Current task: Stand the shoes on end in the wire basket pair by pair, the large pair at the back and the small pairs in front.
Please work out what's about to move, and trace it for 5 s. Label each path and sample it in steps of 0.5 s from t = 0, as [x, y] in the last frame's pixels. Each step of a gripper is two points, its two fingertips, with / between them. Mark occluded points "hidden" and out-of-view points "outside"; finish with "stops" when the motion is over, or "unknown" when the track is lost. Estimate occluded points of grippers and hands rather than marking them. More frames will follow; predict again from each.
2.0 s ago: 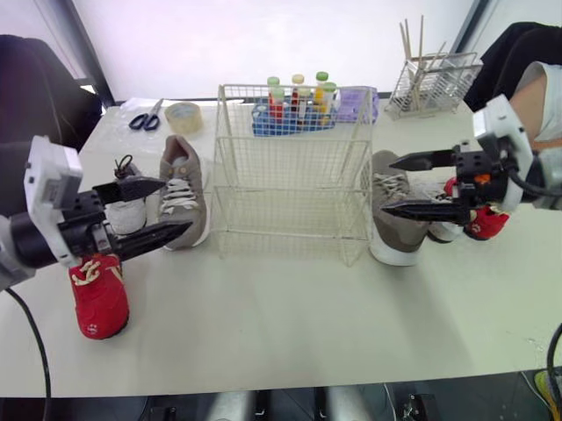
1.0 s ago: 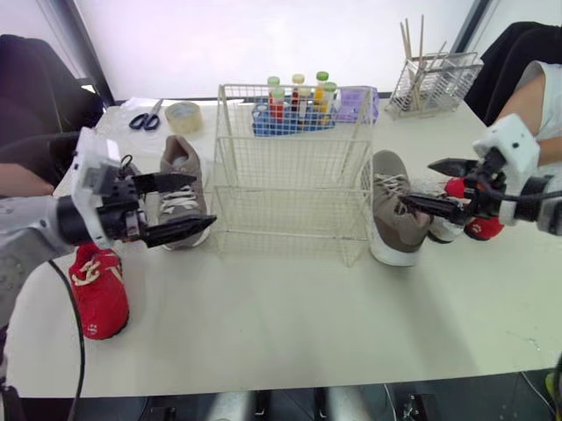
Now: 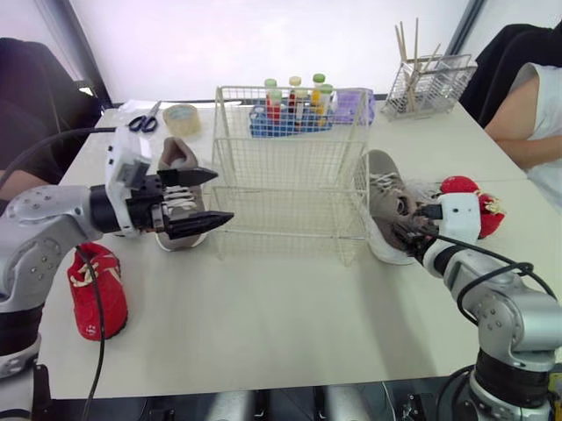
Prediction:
large grey sneaker: [389, 207] [413, 118] [377, 73] [253, 95] [248, 102] [247, 101] [235, 96] [229, 91] [233, 75] [259, 67] [241, 63]
left gripper: [219, 175]/[234, 215] [217, 156]/[234, 196] [193, 125]/[211, 160] [134, 76]/[152, 96] [137, 96]/[152, 109] [135, 98]/[152, 108] [132, 95]/[162, 110] [145, 101]/[174, 112] [148, 102]/[173, 110] [182, 111]/[205, 113] [176, 112]/[197, 115]
right gripper: [410, 213]/[393, 225] [443, 128]/[431, 137] [424, 78]/[417, 89] [327, 79]/[323, 97] [320, 79]/[319, 98] [319, 74]/[318, 94] [310, 70]/[309, 90] [319, 65]/[316, 89] [393, 49]/[377, 89] [338, 54]/[322, 45] [318, 31]/[303, 18]

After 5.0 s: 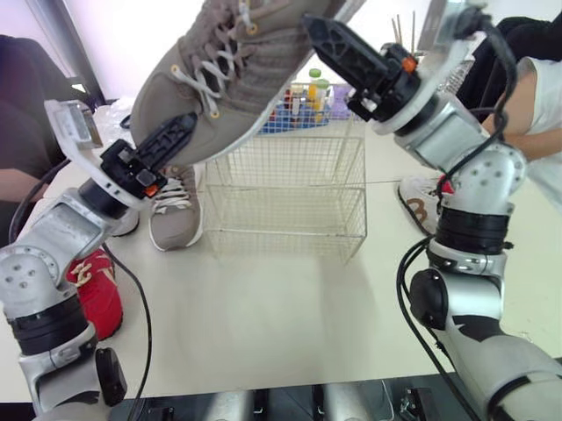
large grey sneaker: [241, 63] [248, 74] [291, 58] [324, 44] [335, 44] [342, 13] [332, 77] [326, 96] [327, 100] [325, 107] [335, 107]
left gripper: [176, 112]/[197, 115] [181, 125]/[204, 131] [173, 148]/[195, 161] [166, 160]/[189, 179] [166, 160]/[190, 181] [168, 158]/[191, 180] [169, 155]/[194, 177] [176, 154]/[202, 177] [177, 151]/[205, 173] [173, 147]/[201, 169] [127, 118]/[138, 123]
right gripper: [318, 31]/[303, 18] [301, 45]/[286, 38] [329, 20]/[317, 22] [359, 0]/[348, 7] [368, 0]/[358, 7] outside [356, 44]/[331, 85] [347, 68]/[326, 106] [362, 79]/[346, 131] [395, 6]/[380, 68] [298, 87]/[309, 157]

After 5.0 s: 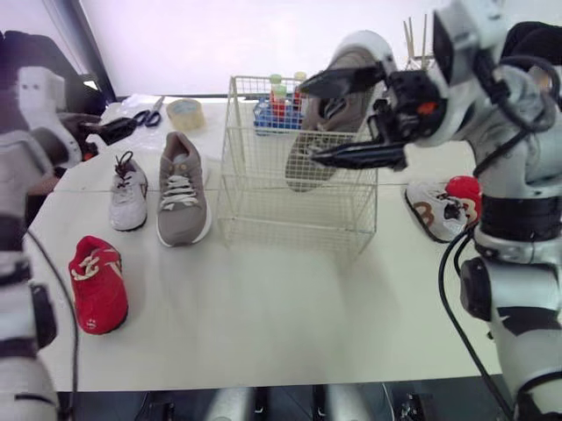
large grey sneaker: [335, 107] [335, 107] [335, 107] [335, 107] [335, 107] [335, 107] [335, 107] [337, 109] [342, 113] stops
large grey sneaker: [181, 192] [181, 192] [168, 184] [150, 46] [235, 13] [271, 27] [276, 34] [277, 43] [279, 58] [280, 73] [282, 94]
left gripper: [127, 118]/[138, 123] [165, 164]/[175, 167] [152, 156]/[159, 162] outside outside [244, 0]/[253, 0] [245, 0]/[254, 0] [245, 6]/[255, 8] [244, 23]/[256, 29] [246, 44]/[258, 53] [244, 78]/[269, 89]
right gripper: [298, 87]/[309, 157] [297, 82]/[304, 157] [303, 79]/[307, 154] [304, 77]/[305, 149] [308, 74]/[303, 146] [318, 74]/[310, 147] [325, 77]/[316, 150] [327, 78]/[318, 151] [324, 75]/[314, 148] stops

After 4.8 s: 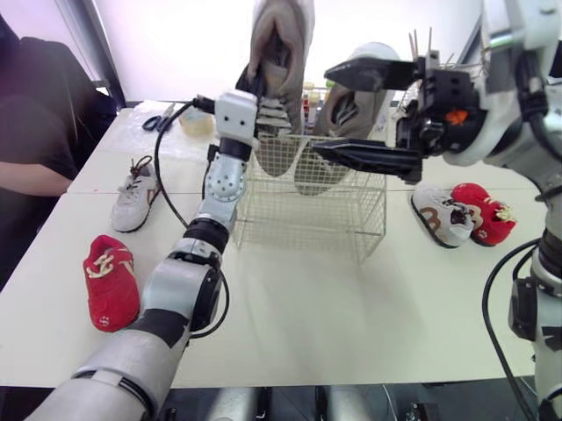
large grey sneaker: [345, 116] [345, 116] [345, 116] [345, 116] [345, 116] [345, 116] [345, 116] [345, 116] [335, 112] stops
large grey sneaker: [280, 83] [284, 110] [284, 110] [284, 110] [284, 110] [284, 110] [284, 110] [284, 110] [270, 105] stops
small white sneaker: [441, 215] [441, 215] [441, 215] [441, 215] [441, 215] [441, 215] [437, 215] [465, 80] [365, 23] [282, 71] [260, 97]
small white sneaker: [133, 198] [133, 198] [133, 198] [133, 198] hidden [133, 198] [133, 198] [133, 198] [120, 202] stops
left gripper: [249, 61]/[262, 68] [237, 102]/[281, 119] [213, 126]/[250, 149] [208, 147]/[238, 175] [224, 159]/[249, 190] [223, 157]/[249, 189] [224, 145]/[251, 179] [225, 108]/[251, 138] [221, 69]/[239, 85] [213, 66]/[230, 71] [210, 74]/[227, 78]
right gripper: [323, 75]/[312, 147] [323, 70]/[312, 145] [385, 86]/[358, 137] [439, 135]/[407, 162] [461, 204]/[433, 220] [454, 215]/[432, 228] [447, 217]/[438, 227] [491, 91]/[481, 102] [412, 23]/[402, 41] [332, 75]/[327, 91] [321, 72]/[316, 103]

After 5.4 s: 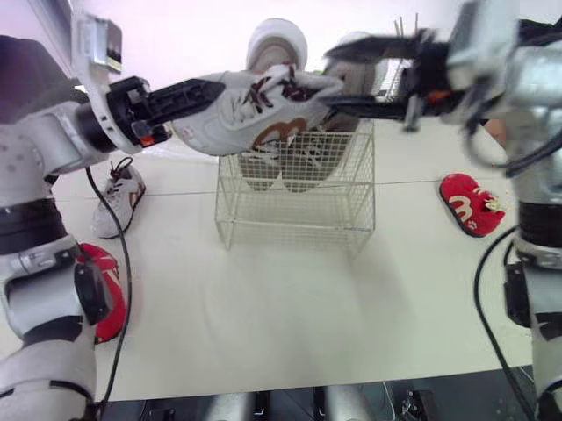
small white sneaker: [252, 110] [262, 83] [276, 81] [294, 82] [321, 87] [352, 130] [344, 153] [339, 168] stops
left gripper: [209, 82]/[226, 86] [209, 71]/[225, 66] [221, 74]/[236, 69] [221, 106]/[239, 109] [212, 145]/[233, 158] [194, 153]/[216, 172] [191, 151]/[215, 170] [176, 154]/[198, 171] [140, 167]/[156, 179] [105, 180]/[113, 186] [107, 192]/[114, 204]
right gripper: [323, 54]/[318, 100] [354, 59]/[339, 77] [317, 60]/[302, 50] [319, 45]/[307, 41] [340, 54]/[334, 69] [368, 84]/[369, 123] [355, 107]/[358, 155] [336, 123]/[343, 180] [308, 128]/[321, 193] [280, 132]/[300, 207] [281, 131]/[301, 206]

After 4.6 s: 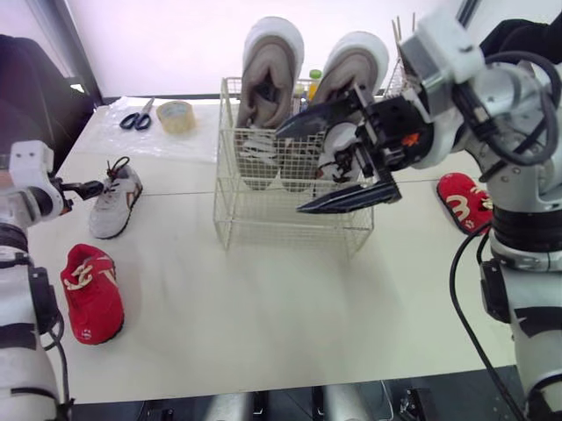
large grey sneaker: [333, 111] [333, 111] [335, 112] [338, 112] [340, 112] [346, 114] [349, 118] [341, 121] [333, 122] [326, 124] [326, 124]
large grey sneaker: [267, 104] [267, 104] [270, 104] [273, 104] [276, 104] [282, 105] [286, 108] [278, 113] [269, 114] [261, 116] [261, 116]
small white sneaker: [339, 168] [339, 168] [341, 168] [343, 168] [345, 168] [349, 170] [351, 172] [344, 174] [336, 178] [328, 182] [328, 182]
small white sneaker: [117, 203] [115, 202] [149, 168] [192, 126] [236, 84] [260, 100] [275, 129] [275, 148] [275, 162] [276, 177] [279, 179]
left gripper: [98, 182]/[104, 188] [109, 194]/[117, 208] [140, 164]/[149, 175] [176, 123]/[186, 129] [212, 83]/[223, 82] [234, 102]/[245, 105] [248, 133]/[259, 140] [246, 151]/[259, 154] [237, 157]/[261, 169] [228, 162]/[263, 184] [193, 168]/[220, 193]
right gripper: [275, 133]/[296, 210] [283, 130]/[302, 204] [284, 122]/[301, 195] [283, 112]/[299, 185] [282, 103]/[297, 175] [284, 104]/[296, 177] [286, 108]/[296, 180] [283, 107]/[294, 179] [281, 106]/[292, 178] [278, 105]/[291, 177] [286, 101]/[296, 171]

